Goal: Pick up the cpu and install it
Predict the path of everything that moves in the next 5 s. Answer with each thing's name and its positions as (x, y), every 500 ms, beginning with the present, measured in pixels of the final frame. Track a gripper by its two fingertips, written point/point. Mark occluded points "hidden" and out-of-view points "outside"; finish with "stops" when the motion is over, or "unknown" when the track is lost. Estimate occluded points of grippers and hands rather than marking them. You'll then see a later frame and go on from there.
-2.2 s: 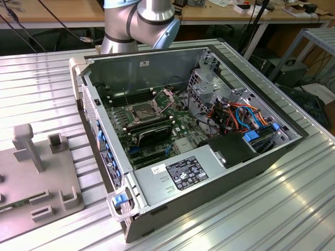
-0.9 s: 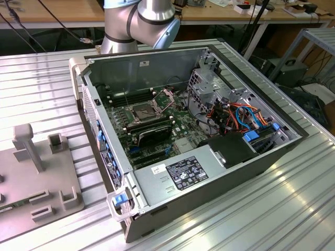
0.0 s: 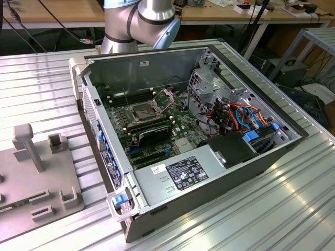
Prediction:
silver square CPU chip: hidden hidden hidden hidden hidden hidden hidden hidden (0, 121) (3, 120) (8, 119)
gripper: outside outside outside outside outside outside outside (4, 122)/outside (19, 119)/outside (23, 118)/outside (29, 117)/outside

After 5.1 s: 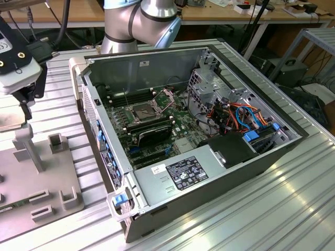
silver square CPU chip: (9, 119) (14, 118) (20, 117) (26, 116) (33, 114) (39, 113) (42, 112) (43, 112) (48, 111) (53, 111) (58, 110)
gripper: (30, 117)/outside (35, 116)/(3, 122) (40, 115)/(8, 121) (46, 114)/(15, 120) (52, 113)/(21, 119) (57, 111)/(27, 117) (60, 111)/(31, 117) (60, 111)/(31, 117) (62, 110)/(33, 116) (68, 109)/(39, 115) (74, 108)/(46, 113)

